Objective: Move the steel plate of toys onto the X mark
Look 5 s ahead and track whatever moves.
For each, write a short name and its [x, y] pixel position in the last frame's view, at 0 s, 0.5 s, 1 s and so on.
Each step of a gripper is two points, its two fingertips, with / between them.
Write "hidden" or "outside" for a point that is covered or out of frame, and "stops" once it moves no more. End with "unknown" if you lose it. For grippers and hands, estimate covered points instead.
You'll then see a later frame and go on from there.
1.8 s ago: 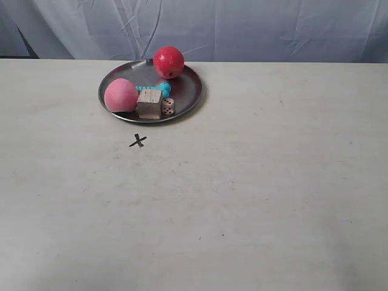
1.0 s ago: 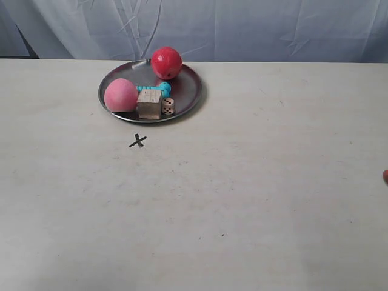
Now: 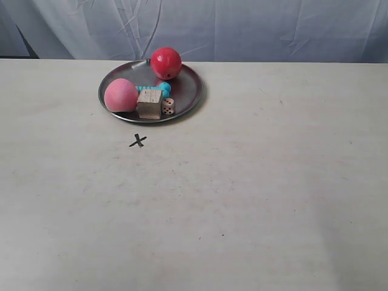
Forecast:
robot's left gripper: outside outside outside outside [38, 40]/[39, 40] [80, 54]/[80, 54] [93, 70]/[93, 70] [77, 56]/[77, 55] [102, 89]/[102, 89] [89, 81]/[89, 81] [89, 81]/[89, 81]
robot's right gripper: outside outside outside outside [362, 158]/[362, 158] [243, 95]/[243, 95] [205, 77]/[205, 77] [223, 67]/[223, 67] [214, 87]/[222, 93] [200, 81]/[211, 90] [189, 91]/[200, 100]

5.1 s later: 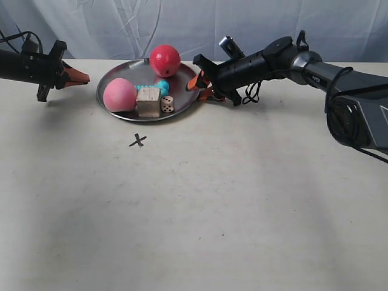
round steel plate: [149, 90] [142, 89] [142, 91] [141, 94] [140, 96] [141, 96] [142, 97] [140, 98] [137, 98] [138, 98] [136, 94]
red toy apple: [165, 61] [156, 58] [145, 60] [135, 63] [124, 66] [125, 67] [125, 67] [124, 67] [123, 65] [122, 66] [119, 61]
pink toy peach: [120, 95] [117, 98] [115, 100] [113, 102] [111, 104] [110, 104] [109, 104] [106, 104] [103, 104] [104, 106] [102, 102]
wooden cube: [149, 102] [146, 103] [144, 105] [142, 107] [140, 109] [139, 110] [139, 111] [135, 113] [133, 113] [134, 115] [133, 111]
small wooden die: [167, 104] [165, 104] [163, 106] [162, 108] [160, 110] [159, 112] [159, 113] [156, 115] [153, 117] [155, 117] [155, 113]
turquoise toy bone: [146, 89] [141, 88] [139, 90] [138, 93] [136, 95] [136, 95] [136, 96] [134, 97] [132, 96] [132, 97] [130, 93]
robot's left gripper: [89, 81]/[89, 80] [89, 81]/[89, 80] [80, 88]/[80, 87] [86, 100]/[92, 91] [81, 106]/[89, 97] [88, 108]/[98, 100] [95, 102]/[97, 101] [90, 100]/[91, 99] [87, 95]/[89, 94] [87, 102]/[88, 101] [84, 99]/[86, 98]
robot's right gripper: [188, 90]/[198, 100] [193, 96]/[194, 97] [194, 98]/[195, 99] [190, 101]/[191, 102] [189, 103]/[190, 103] [186, 104]/[187, 105] [187, 106]/[188, 107] [186, 108]/[186, 109] [185, 111]/[186, 112] [187, 108]/[188, 109] [187, 103]/[188, 104]

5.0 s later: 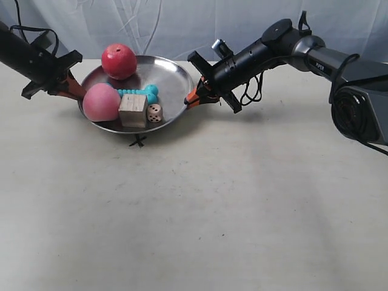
round steel plate: [136, 94] [135, 87] [135, 90] [138, 98] [143, 101] [139, 120] [138, 128] [136, 139] [134, 143] [129, 145] [130, 145]
red toy apple: [119, 61] [116, 54] [115, 57] [115, 65] [121, 65] [113, 87] [111, 94] [109, 103] [110, 107] [104, 111] [107, 111]
pink toy peach: [102, 102] [100, 97] [101, 102] [105, 112] [110, 116] [108, 139] [108, 149] [106, 159] [105, 161] stops
wooden cube: [133, 111] [133, 104] [134, 108] [139, 115] [144, 121] [144, 140] [144, 150] [143, 160] [141, 163] stops
small wooden die: [155, 113] [155, 105] [157, 109] [161, 116] [167, 122] [166, 138] [166, 148] [164, 159] [162, 163] stops
turquoise toy bone: [130, 93] [129, 86] [129, 90] [132, 98] [136, 101] [133, 120] [132, 128] [130, 139] [128, 143] stops
robot's left gripper: [84, 99]/[86, 98] [82, 94]/[83, 93] [83, 107]/[85, 106] [85, 109]/[87, 108] [87, 110]/[89, 109] [83, 135]/[87, 134] [82, 148]/[85, 147] [77, 152]/[80, 151] [75, 155]/[78, 153] [67, 159]/[82, 155] [69, 159]/[83, 155]
robot's right gripper: [187, 103]/[188, 104] [188, 93]/[188, 93] [189, 99]/[190, 100] [192, 100]/[193, 101] [199, 107]/[200, 107] [197, 120]/[198, 120] [197, 130]/[198, 130] [194, 140]/[195, 141] [193, 148]/[194, 148] [189, 148]/[190, 149] [174, 143]/[194, 150]

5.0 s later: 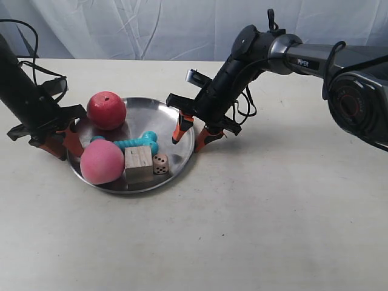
robot's left gripper: [69, 159]/[83, 155] [61, 157]/[76, 152] [36, 126]/[46, 123] [1, 66]/[2, 66] outside outside outside outside outside outside outside
robot's right gripper: [174, 143]/[194, 150] [173, 143]/[194, 150] [192, 127]/[214, 129] [240, 92]/[240, 92] [287, 65]/[287, 65] [333, 95]/[333, 95] outside outside outside outside outside

